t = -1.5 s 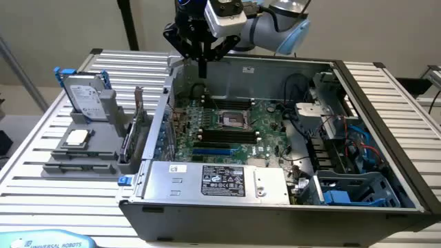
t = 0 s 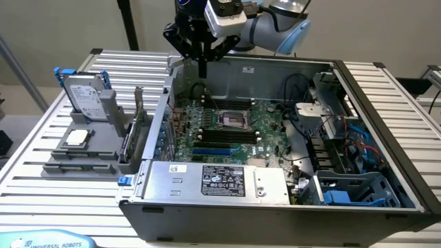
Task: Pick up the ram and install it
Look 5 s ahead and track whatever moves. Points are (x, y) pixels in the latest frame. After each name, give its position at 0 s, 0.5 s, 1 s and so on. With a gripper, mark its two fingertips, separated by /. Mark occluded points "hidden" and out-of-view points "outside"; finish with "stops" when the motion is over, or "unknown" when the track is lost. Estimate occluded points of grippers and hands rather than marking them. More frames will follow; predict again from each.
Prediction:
gripper: (203, 75)/(203, 75) (203, 76)/(203, 76) (202, 83)/(202, 83) (196, 89)/(196, 89) (185, 93)/(185, 93) (173, 95)/(172, 95) (159, 96)/(159, 96) (147, 96)/(146, 96) (134, 96)/(133, 96) (121, 97)/(121, 97) (108, 97)/(108, 97)

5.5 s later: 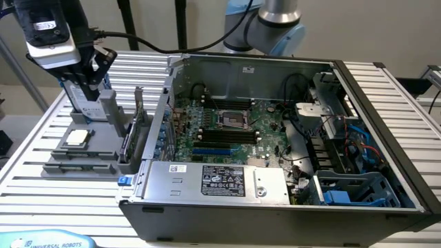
gripper: (95, 98)/(95, 98) (83, 98)/(82, 98) (70, 99)/(70, 99) (58, 101)/(58, 101) (48, 102)/(48, 102) stops

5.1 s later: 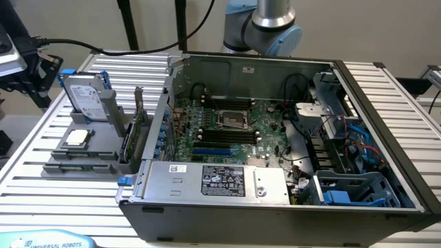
gripper: (46, 105)/(46, 105) (46, 106)/(46, 106) (47, 107)/(46, 107) (47, 108)/(47, 108) (47, 110)/(47, 110) (48, 111)/(47, 111) (48, 112)/(48, 112) (49, 113)/(48, 114) (49, 115)/(49, 115) stops

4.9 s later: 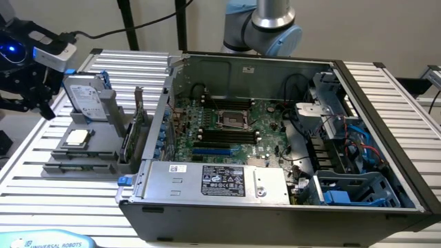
gripper: (50, 117)/(49, 117) (50, 118)/(50, 118) (50, 119)/(50, 119) (51, 120)/(50, 120) (52, 121)/(51, 121) (54, 122)/(53, 122) (56, 123)/(56, 123) (63, 126)/(63, 126) (64, 132)/(64, 132) (63, 138)/(62, 139) (68, 138)/(63, 146)

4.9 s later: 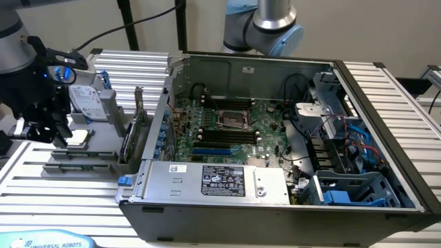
gripper: (67, 138)/(63, 145) (70, 140)/(65, 149) (72, 143)/(67, 152) (74, 146)/(69, 154) (76, 149)/(71, 157) (77, 151)/(73, 160) (79, 154)/(75, 162) (81, 156)/(77, 164) (82, 159)/(78, 167) stops

